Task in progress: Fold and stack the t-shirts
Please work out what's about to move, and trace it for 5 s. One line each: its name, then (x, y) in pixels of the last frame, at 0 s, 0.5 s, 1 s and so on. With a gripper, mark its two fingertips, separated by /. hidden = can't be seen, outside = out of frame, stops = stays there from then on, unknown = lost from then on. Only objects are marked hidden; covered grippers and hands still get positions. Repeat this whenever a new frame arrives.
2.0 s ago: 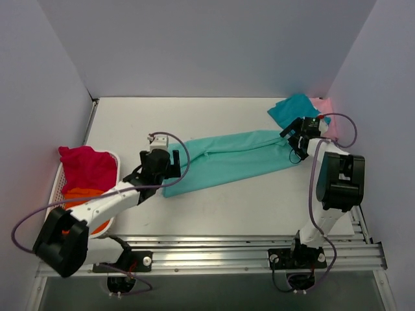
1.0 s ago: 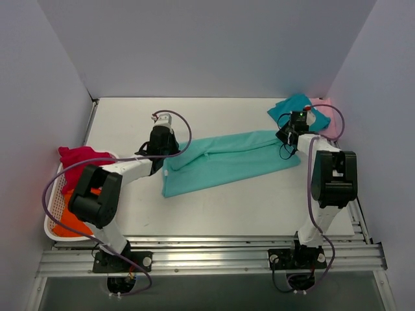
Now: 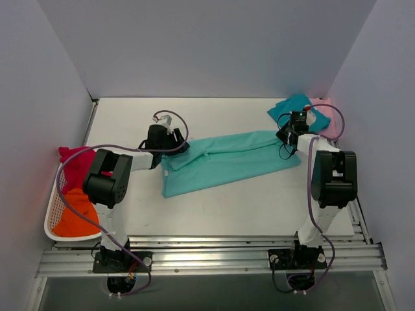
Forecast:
robot's left gripper: (179, 147)/(189, 145) (181, 146)/(192, 145) (185, 148)/(192, 147) (187, 151)/(192, 150) (186, 152)/(191, 152) (185, 149)/(191, 148) (185, 149)/(191, 148) (188, 149)/(188, 149) (195, 144)/(202, 146) (170, 137)/(190, 138) (166, 170)/(184, 166)

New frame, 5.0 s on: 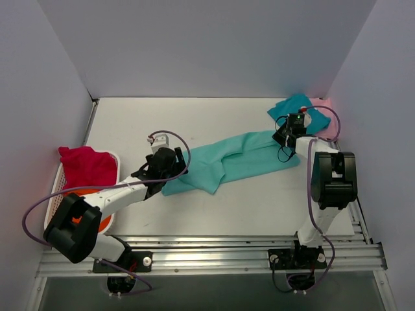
mint green t-shirt: (228, 162) (228, 162) (229, 162) (230, 161) (231, 161) (230, 161) (225, 159) (219, 157) (210, 158) stops
robot's left gripper: (166, 168)/(185, 164) (169, 181)/(186, 173) (177, 179)/(193, 171) (181, 177)/(195, 170) (184, 172)/(196, 165) (190, 170)/(190, 170) (181, 143)/(181, 143) (170, 149)/(179, 145) (155, 148)/(166, 141) (140, 138)/(152, 130) (143, 150)/(150, 143)
robot's right gripper: (273, 136)/(274, 137) (273, 136)/(274, 137) (273, 137)/(274, 138) (273, 137)/(274, 138) (272, 139)/(273, 140) (271, 141)/(272, 142) (271, 139)/(272, 140) (270, 141)/(271, 142) (270, 140)/(271, 140) (266, 135)/(267, 135) (250, 124)/(251, 124)

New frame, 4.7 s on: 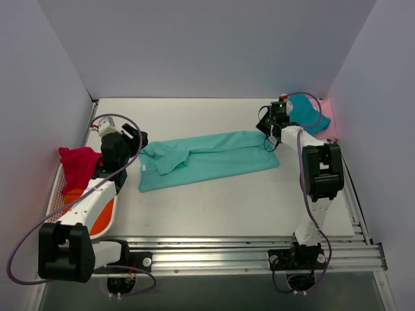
mint green t-shirt: (208, 158) (208, 158) (202, 159) (184, 164) (170, 168) (170, 168) (170, 168) (169, 167) (169, 167) (172, 166) (182, 163)
robot's left gripper: (134, 141)/(146, 132) (155, 167)/(156, 165) (161, 159)/(161, 159) (165, 125)/(165, 125) (179, 107)/(190, 100) (131, 80)/(146, 72) (133, 157)/(151, 149) (130, 170)/(148, 160) (132, 173)/(151, 164) (137, 179)/(156, 171) (155, 208)/(175, 203)
robot's right gripper: (257, 126)/(258, 126) (250, 131)/(250, 131) (252, 144)/(252, 144) (214, 185)/(215, 185) (181, 201)/(185, 201) (200, 186)/(216, 187) (175, 227)/(192, 223) (160, 230)/(177, 227) (179, 210)/(184, 210) (190, 203)/(191, 203) (207, 197)/(208, 198)

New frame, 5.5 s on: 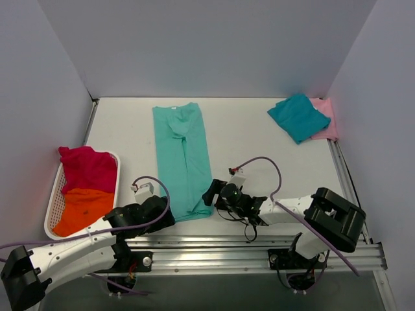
mint green t-shirt: (182, 163) (182, 163) (182, 163) (182, 163) (183, 164) (185, 169) (187, 165) (184, 153) stops
robot's left gripper: (152, 226)/(173, 220) (154, 225)/(173, 217) (155, 223)/(169, 217) (156, 218)/(164, 214) (165, 215)/(167, 214) (165, 218)/(165, 218) (165, 206)/(165, 206) (157, 184)/(157, 184) (155, 167)/(157, 166) (143, 124)/(160, 115) (140, 134)/(158, 126)
robot's right gripper: (203, 197)/(219, 200) (203, 206)/(212, 207) (201, 207)/(203, 207) (204, 208)/(205, 208) (204, 208)/(205, 208) (212, 216)/(214, 216) (207, 202)/(209, 202) (204, 180)/(205, 181) (200, 163)/(204, 163) (211, 123)/(233, 129) (184, 151)/(206, 153)

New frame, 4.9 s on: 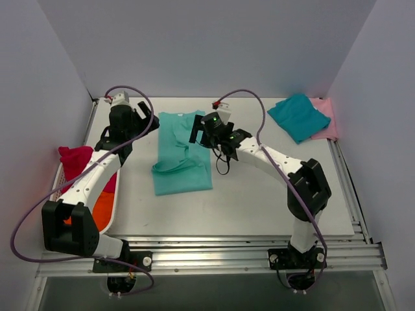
mint green t-shirt: (184, 154) (184, 154) (184, 153) (188, 149) (193, 145) (198, 143) (206, 141) (225, 144) (230, 145) stops
robot's left gripper: (140, 127)/(157, 119) (140, 132)/(158, 124) (142, 133)/(159, 125) (143, 135)/(160, 127) (144, 136)/(162, 128) (145, 135)/(163, 128) (148, 135)/(165, 129) (155, 138)/(174, 132) (188, 176)/(208, 172) (205, 191)/(224, 186) (218, 190)/(233, 183)
robot's right gripper: (192, 137)/(215, 141) (181, 156)/(202, 158) (193, 156)/(194, 156) (198, 149)/(199, 149) (211, 138)/(212, 139) (209, 138)/(210, 139) (222, 135)/(224, 135) (233, 131)/(251, 141) (237, 135)/(258, 146) (246, 153)/(267, 164) (253, 147)/(274, 159)

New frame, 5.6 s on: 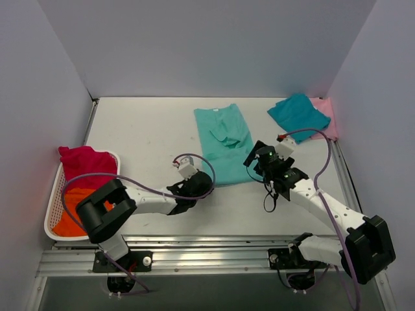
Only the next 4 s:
mint green t-shirt: (226, 146) (222, 149) (219, 149) (217, 151) (215, 154) (213, 156) (214, 155) (215, 152) (216, 150)
robot's left gripper: (210, 183)/(211, 183) (197, 179)/(197, 179) (197, 181)/(198, 181) (196, 181)/(196, 180) (193, 178)/(193, 178) (189, 176)/(189, 176) (183, 153)/(183, 153) (189, 147)/(189, 147) (183, 97)/(196, 87)
robot's right gripper: (249, 159)/(270, 170) (233, 184)/(251, 191) (232, 186)/(247, 192) (231, 182)/(240, 186) (235, 187)/(236, 187) (233, 184)/(235, 184) (232, 166)/(233, 166) (237, 161)/(238, 161) (233, 96)/(251, 106)

